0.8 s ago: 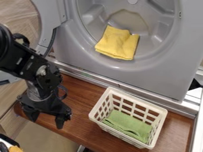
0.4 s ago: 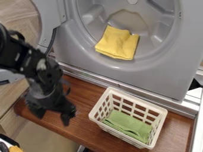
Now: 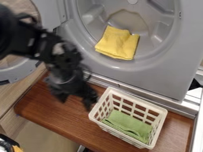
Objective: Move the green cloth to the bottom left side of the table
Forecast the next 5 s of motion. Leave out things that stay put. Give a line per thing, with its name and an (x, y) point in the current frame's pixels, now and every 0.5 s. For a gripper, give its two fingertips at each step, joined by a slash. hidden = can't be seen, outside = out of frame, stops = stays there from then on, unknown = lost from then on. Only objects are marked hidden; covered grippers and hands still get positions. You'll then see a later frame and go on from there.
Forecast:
green cloth: (128, 126) (128, 126) (128, 126) (128, 126) (127, 126) (127, 126) (126, 117) (124, 104) (100, 94) (73, 87) (57, 93)
black robot gripper: (62, 102)/(88, 110) (100, 104)/(125, 112) (115, 110)/(138, 121) (118, 119)/(139, 130) (121, 122)/(136, 130) (124, 123)/(132, 127) (126, 110)/(132, 113) (125, 92)/(133, 96) (103, 82)/(110, 87) (75, 76)/(82, 80) (60, 83)/(66, 87)

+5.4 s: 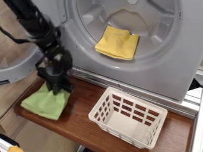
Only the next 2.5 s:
green cloth: (47, 101) (41, 104) (42, 103) (47, 104) (52, 105) (52, 105)
black robot gripper: (50, 91)/(55, 95) (44, 94)/(50, 97) (43, 92)/(51, 96) (43, 87)/(59, 91) (43, 81)/(68, 84) (59, 81)/(83, 82)

